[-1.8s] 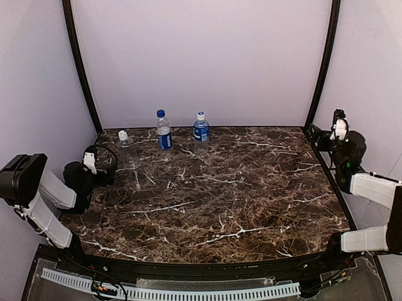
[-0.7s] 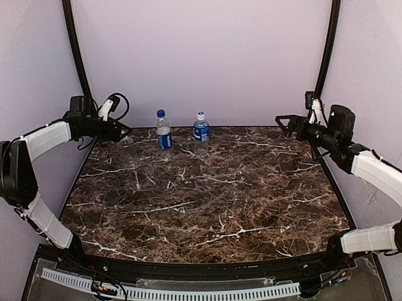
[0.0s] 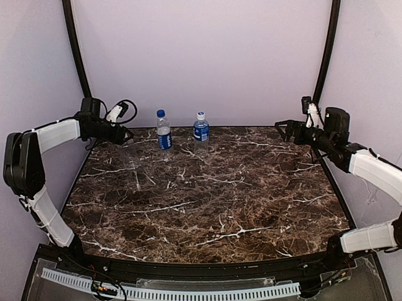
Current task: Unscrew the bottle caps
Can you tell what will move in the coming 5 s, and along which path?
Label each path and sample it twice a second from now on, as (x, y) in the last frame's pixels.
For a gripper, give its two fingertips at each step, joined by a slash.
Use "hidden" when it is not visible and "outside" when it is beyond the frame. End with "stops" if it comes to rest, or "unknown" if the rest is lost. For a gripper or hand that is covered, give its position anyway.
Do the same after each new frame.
clear unlabeled bottle: (129, 153) (129, 157) (180, 175) (194, 186) (202, 194) (203, 194) (203, 194) (202, 194) (198, 194) (178, 180) (171, 174)
white bottle cap: hidden (124, 138) (179, 151) hidden hidden (202, 175) (202, 175) hidden (199, 175) (188, 157) (186, 153)
robot's left gripper: (124, 132)/(133, 136) (127, 136)/(131, 139) (188, 149)/(189, 155) (199, 150)/(201, 157) (210, 169)/(211, 182) (200, 149)/(203, 175) (170, 180)/(178, 201) (168, 173)/(177, 194) (167, 173)/(176, 195) (171, 170)/(179, 192) (173, 173)/(179, 189)
robot's right gripper: (276, 125)/(293, 126) (276, 121)/(293, 122) (259, 121)/(274, 117) (254, 140)/(268, 131) (244, 154)/(256, 141) (226, 152)/(243, 141) (198, 179)/(217, 165) (198, 179)/(211, 170) (197, 178)/(202, 174) (181, 162)/(186, 158) (180, 159)/(186, 155)

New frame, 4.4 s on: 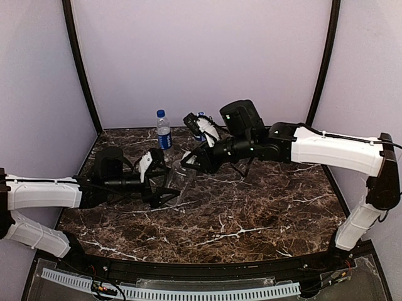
clear unlabeled bottle: (179, 181) (172, 175) (165, 167) (165, 166) (168, 172) (170, 184) (170, 193) (170, 182) (168, 159) (168, 160) (170, 171)
white bottle cap: (188, 158) (186, 153) (185, 152) (186, 152) (188, 159) (190, 164) hidden hidden (188, 144) (189, 144) (191, 158)
robot's left gripper: (170, 171)/(179, 193) (173, 173)/(179, 190) (163, 160)/(171, 176) (161, 156)/(169, 173) (162, 156)/(169, 173) (174, 186)/(175, 203) (176, 198)/(174, 214) (177, 175)/(180, 191) (167, 153)/(175, 168) (167, 152)/(175, 168) (168, 157)/(176, 173)
robot's right gripper: (183, 163)/(187, 159) (181, 159)/(185, 156) (183, 140)/(201, 138) (178, 153)/(193, 153) (182, 157)/(187, 158) (190, 186)/(190, 178) (193, 197)/(187, 188) (194, 179)/(191, 140) (188, 129)/(201, 128) (180, 144)/(191, 142) (182, 154)/(187, 151)

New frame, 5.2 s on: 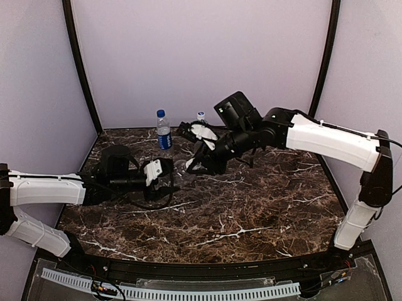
clear unlabeled bottle: (171, 176) (171, 191) (171, 179) (171, 167) (171, 163) (171, 170) (172, 195) (172, 193) (173, 177) (170, 166) (170, 166)
white bottle cap: (192, 165) hidden hidden (188, 149) (190, 147) (190, 157) hidden (192, 190) (192, 166) (188, 154) (189, 153)
robot's left gripper: (175, 171)/(179, 188) (179, 190)/(179, 206) (180, 183)/(181, 199) (170, 158)/(177, 173) (169, 157)/(176, 171) (171, 164)/(177, 178) (178, 198)/(177, 212) (178, 196)/(177, 211) (174, 172)/(178, 185) (168, 164)/(175, 177) (168, 163)/(175, 176)
robot's right gripper: (188, 171)/(191, 165) (195, 191)/(189, 182) (196, 188)/(186, 152) (187, 132)/(202, 122) (182, 149)/(194, 146) (184, 159)/(189, 155) (194, 199)/(189, 190) (197, 200)/(182, 176) (196, 170)/(200, 133) (179, 141)/(196, 136) (183, 157)/(192, 155)

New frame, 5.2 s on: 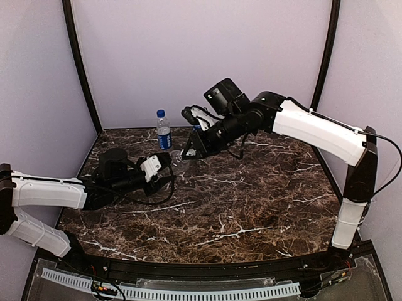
clear unlabeled bottle: (170, 166) (172, 183) (173, 186) (174, 187) (173, 184) (172, 182) (172, 179) (174, 178) (177, 178) (207, 173) (282, 153)
white bottle cap: (190, 153) (197, 170) (228, 147) hidden hidden (280, 198) stops
robot's left gripper: (169, 163)/(175, 176) (179, 186)/(180, 200) (177, 197)/(177, 211) (175, 185)/(178, 199) (173, 184)/(176, 198) (174, 181)/(177, 195) (178, 178)/(180, 193) (179, 177)/(182, 192) (179, 176)/(182, 193) (176, 168)/(182, 195) (172, 167)/(180, 194)
robot's right gripper: (184, 157)/(190, 156) (195, 191)/(195, 181) (201, 186)/(198, 177) (266, 152)/(273, 149) (278, 199)/(285, 198) (260, 177)/(279, 172) (192, 165)/(192, 144) (183, 171)/(181, 159) (182, 167)/(181, 160) (200, 155)/(202, 150) (283, 132)/(288, 132)

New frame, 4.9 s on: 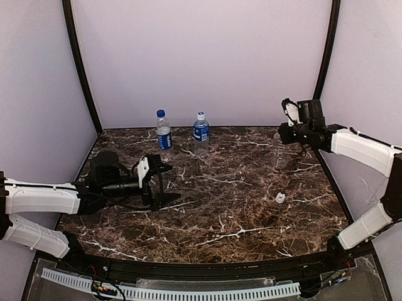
clear unlabeled bottle: (281, 150) (288, 160) stops
Pepsi bottle with blue cap: (164, 135) (164, 135) (164, 135) (164, 135) (164, 135) (164, 135) (162, 136) (162, 143) (169, 152) (171, 146) (172, 136)
robot's left gripper: (172, 168)/(180, 195) (171, 166)/(179, 194) (172, 167)/(180, 194) (144, 125)/(161, 135) (149, 113)/(165, 119) (159, 112)/(168, 115) (160, 116)/(164, 118) (163, 117)/(164, 123) (168, 123)/(168, 129) (168, 119)/(168, 124) (162, 114)/(166, 133)
robot's right gripper: (279, 130)/(284, 129) (289, 139)/(294, 139) (285, 137)/(301, 136) (282, 113)/(302, 112) (269, 111)/(289, 109) (263, 112)/(283, 108) (257, 114)/(276, 107) (189, 153)/(196, 131) (172, 166)/(179, 144) (174, 169)/(178, 156) (174, 157)/(177, 147)

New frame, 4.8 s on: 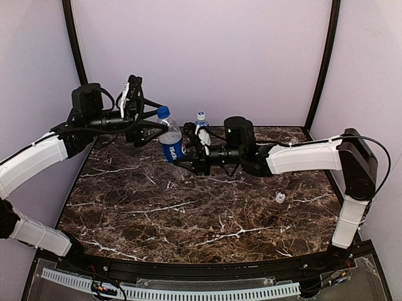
Pepsi bottle with blue cap: (171, 142) (172, 131) (171, 131) (171, 135) (168, 140) (168, 144) (168, 145) (170, 165) (170, 184) (172, 177) (171, 153)
robot's left gripper: (164, 109)/(167, 128) (171, 127)/(173, 142) (175, 132)/(177, 144) (176, 134)/(178, 142) (171, 142)/(176, 151) (168, 142)/(174, 151) (168, 143)/(173, 152) (178, 172)/(179, 182) (178, 191)/(176, 201) (181, 177)/(181, 187) (172, 147)/(177, 156)
robot's right gripper: (174, 163)/(177, 153) (171, 156)/(173, 145) (171, 157)/(172, 146) (174, 162)/(180, 142) (187, 113)/(198, 107) (184, 130)/(192, 127) (184, 131)/(189, 129) (191, 165)/(191, 157) (196, 187)/(189, 179) (205, 175)/(195, 149) (194, 124)/(208, 114)

